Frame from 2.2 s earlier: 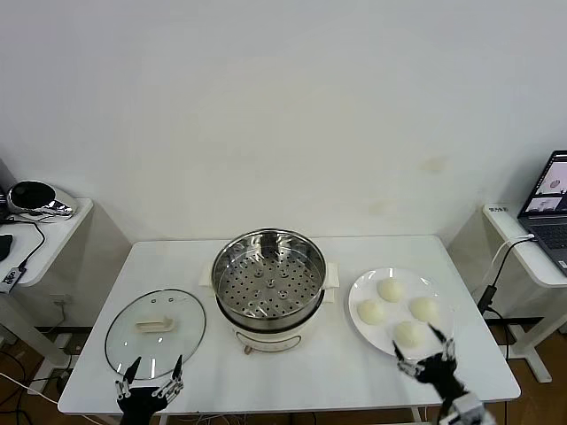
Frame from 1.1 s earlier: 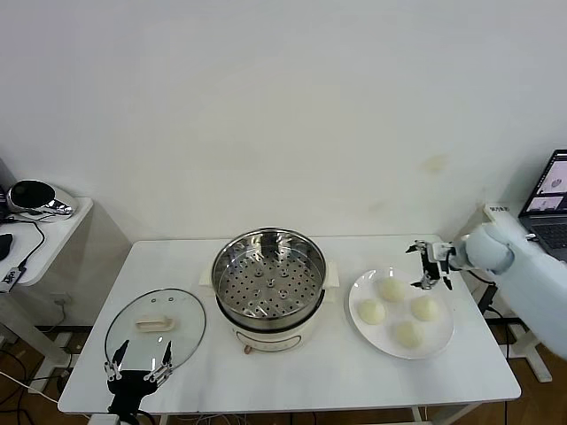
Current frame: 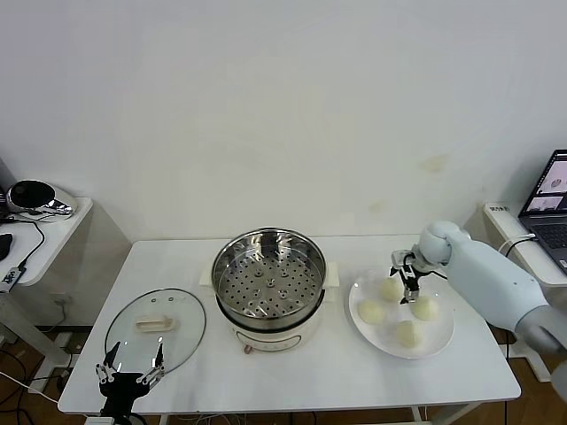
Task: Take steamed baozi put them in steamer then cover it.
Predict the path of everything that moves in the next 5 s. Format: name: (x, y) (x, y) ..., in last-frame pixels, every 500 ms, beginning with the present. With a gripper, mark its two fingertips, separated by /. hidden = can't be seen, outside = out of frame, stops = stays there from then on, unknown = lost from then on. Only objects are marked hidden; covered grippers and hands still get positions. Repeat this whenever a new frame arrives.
white steamed baozi: (392, 290) (392, 286) (392, 277) (358, 234) (302, 227) (271, 244) (270, 251) (268, 257) stops
robot's left gripper: (120, 343)/(162, 344) (119, 343)/(160, 345) (118, 340)/(160, 342) (120, 338)/(161, 340) (114, 336)/(156, 336) (109, 335)/(151, 335) (109, 335)/(151, 335) (107, 334)/(149, 333) (111, 330)/(153, 330) (107, 331)/(150, 331) (101, 334)/(144, 333)
robot's right gripper: (393, 278)/(401, 304) (394, 281)/(400, 299) (392, 259)/(397, 277) (346, 209)/(355, 229) (280, 224)/(295, 241) (261, 247)/(280, 257) (259, 253)/(284, 261) (273, 222)/(301, 241) (346, 233)/(365, 263) (389, 265)/(405, 296) (383, 283)/(397, 312)

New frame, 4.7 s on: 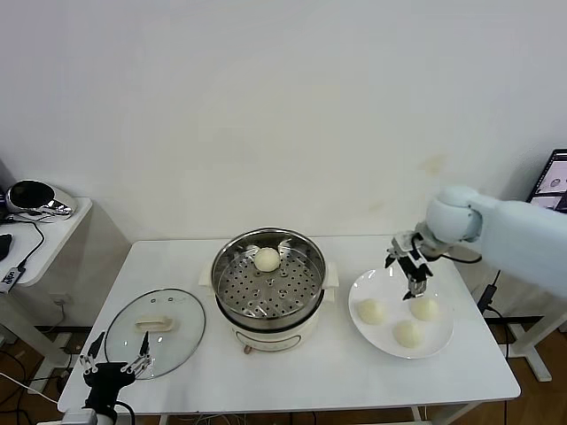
white steamed baozi: (371, 311) (371, 311) (371, 311) (372, 309) (375, 298) (345, 247) (300, 240) (254, 259) (247, 272) (242, 282) (242, 282)
robot's right gripper: (390, 273)/(405, 303) (379, 288)/(392, 317) (372, 296)/(382, 325) (370, 301)/(379, 326) (375, 284)/(382, 305) (349, 224)/(356, 247) (281, 225)/(285, 249) (251, 255)/(255, 278) (243, 269)/(246, 292) (246, 258)/(251, 289) (310, 245)/(323, 277)

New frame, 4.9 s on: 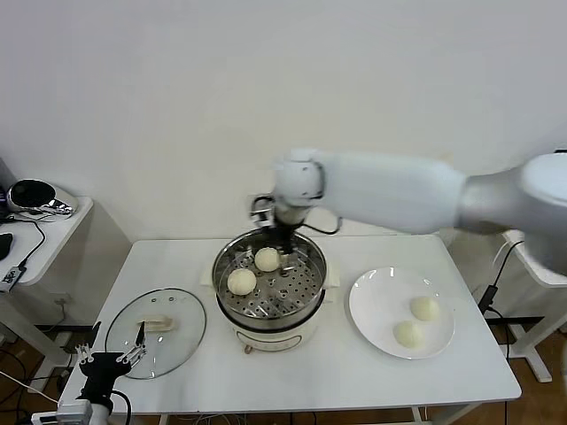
white steamed baozi: (408, 334) (408, 334) (408, 334) (408, 334) (408, 334) (389, 307) (363, 271) (337, 235) (312, 255) (287, 280) (270, 297)
robot's right gripper: (286, 244)/(297, 275) (376, 262)/(392, 295) (410, 296)/(427, 329) (416, 314)/(431, 346) (407, 318)/(420, 348) (406, 319)/(415, 341) (396, 271)/(404, 294) (329, 224)/(341, 247) (271, 259)/(292, 277) (257, 283)/(282, 293) (259, 295)/(287, 303)

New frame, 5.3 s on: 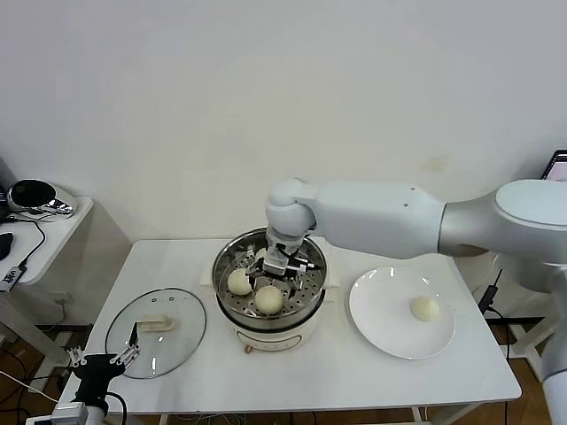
white steamed baozi: (424, 308) (424, 308) (424, 308) (424, 308) (424, 308) (425, 307) (424, 296) (387, 254) (335, 243) (297, 260) (296, 273)
robot's left gripper: (92, 325)/(136, 323) (95, 320)/(139, 320) (103, 317)/(145, 318) (99, 322)/(142, 323) (98, 324)/(141, 324) (98, 324)/(141, 324) (97, 322)/(140, 323) (103, 319)/(146, 320) stops
robot's right gripper: (257, 288)/(291, 300) (309, 248)/(333, 274) (394, 254)/(409, 286) (425, 281)/(437, 311) (426, 295)/(436, 324) (425, 297)/(434, 322) (426, 294)/(432, 313) (390, 238)/(396, 259) (323, 227)/(327, 250) (300, 253)/(302, 275) (300, 261)/(301, 284)

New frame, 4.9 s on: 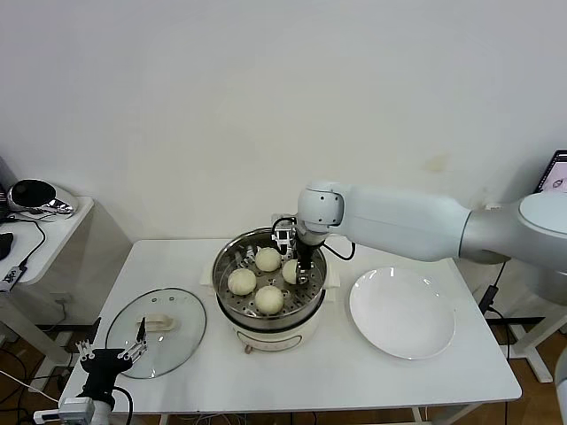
glass lid with cream handle: (156, 333) (156, 333) (156, 333) (156, 333) (156, 333) (156, 333) (156, 333) (156, 333) (148, 328) (128, 317) (142, 290)
robot's left gripper: (101, 318)/(144, 318) (101, 319)/(144, 319) (102, 321)/(145, 320) (98, 321)/(142, 323) (106, 314)/(135, 332) (132, 312)/(143, 334) (144, 300)/(151, 321) (149, 294)/(154, 312) (150, 301)/(152, 306) (129, 292)/(130, 294) (112, 254)/(114, 257)
robot's right gripper: (300, 261)/(301, 283) (303, 244)/(303, 275) (303, 224)/(293, 257) (333, 205)/(304, 231) (465, 266)/(426, 269) (532, 317)/(486, 310) (546, 336)/(499, 327) (546, 342)/(499, 333) (539, 341)/(493, 333) (528, 335)/(482, 328) (512, 334)/(468, 330)

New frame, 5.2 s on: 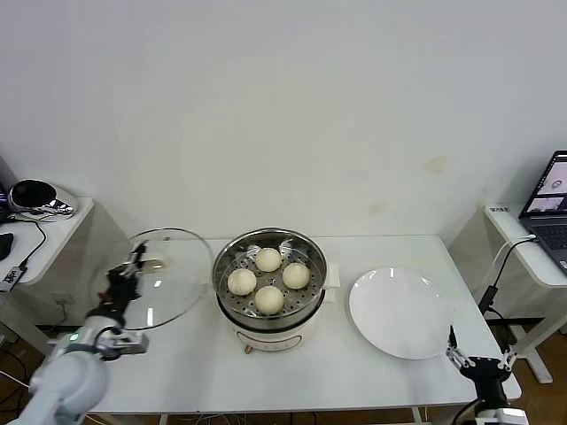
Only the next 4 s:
glass lid with cream handle: (152, 278) (223, 270) (259, 269) (269, 271) stops
robot's left gripper: (138, 245)/(139, 247) (215, 235)/(216, 238) (257, 233)/(258, 235) (269, 235)/(269, 237) (270, 239)/(270, 241) (270, 240)/(271, 242) (271, 241)/(272, 246) (260, 239)/(265, 260) (177, 271)/(214, 291)
robot's right gripper: (503, 332)/(459, 328) (479, 331)/(438, 329) (470, 333)/(430, 331) (465, 334)/(426, 334) (464, 335)/(424, 335) (462, 335)/(423, 335) (461, 335)/(421, 335) (461, 336)/(422, 336) (445, 335)/(407, 337)

